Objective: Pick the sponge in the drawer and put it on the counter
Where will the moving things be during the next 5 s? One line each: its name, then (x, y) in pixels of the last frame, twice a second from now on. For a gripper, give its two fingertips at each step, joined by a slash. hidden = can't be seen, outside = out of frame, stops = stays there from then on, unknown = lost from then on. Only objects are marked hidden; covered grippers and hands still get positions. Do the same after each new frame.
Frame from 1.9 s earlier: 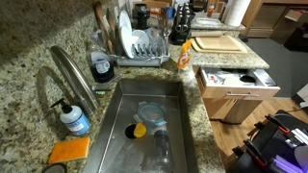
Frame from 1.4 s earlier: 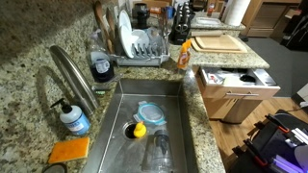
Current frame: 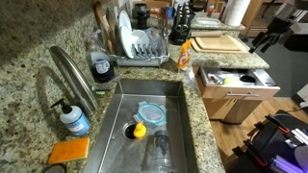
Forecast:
gripper: (261, 51)/(251, 52) (257, 57)/(246, 58) (256, 58)/(244, 59) (249, 69)/(237, 71) (247, 71)/(235, 73) (245, 75)/(233, 77) (242, 78)/(230, 80) (243, 78)/(231, 80) (241, 79)/(230, 81) (238, 81)/(228, 83) (233, 81)/(227, 82)

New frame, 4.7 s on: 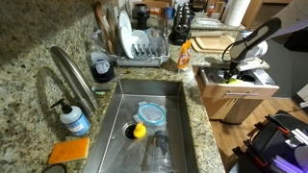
yellow-green sponge: (234, 82) (233, 81) (232, 77) (236, 64) (243, 48) (240, 42) (237, 36) (236, 38) (237, 53) (238, 68) (238, 77)
gripper: (236, 81)/(228, 83) (231, 81)/(227, 82) (229, 78)/(227, 79) (232, 64)/(230, 65) (246, 44)/(244, 44) (247, 44)/(245, 43) (241, 31)/(239, 30) (233, 35)/(231, 34) (233, 37)/(231, 36) (238, 38)/(230, 34) (242, 38)/(231, 33)

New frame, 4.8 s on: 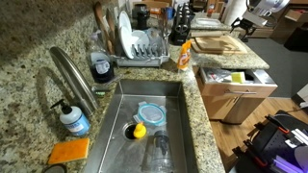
gripper: (242, 38)/(231, 33) (242, 40)/(231, 35) (245, 49)/(232, 47) (248, 54)/(233, 54) (248, 57)/(234, 58) (244, 72)/(232, 75) (238, 71)/(226, 75) (234, 76)/(223, 79) (236, 78)/(224, 81) (236, 83)/(227, 85) (233, 83)/(228, 84)

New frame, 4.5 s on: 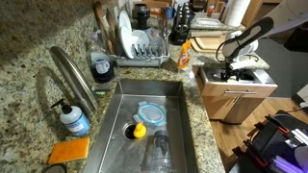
yellow-green sponge: hidden hidden hidden (229, 68) (237, 47) (237, 43) (236, 40) (236, 37) (234, 41) (233, 45) (231, 48)
gripper: (237, 83)/(226, 85) (233, 83)/(228, 84) (229, 77)/(227, 78) (231, 69)/(229, 70) (237, 49)/(235, 50) (242, 38)/(240, 38) (244, 33)/(241, 33) (236, 39)/(233, 39) (235, 42)/(232, 42) (235, 48)/(233, 48) (235, 48)/(227, 49)

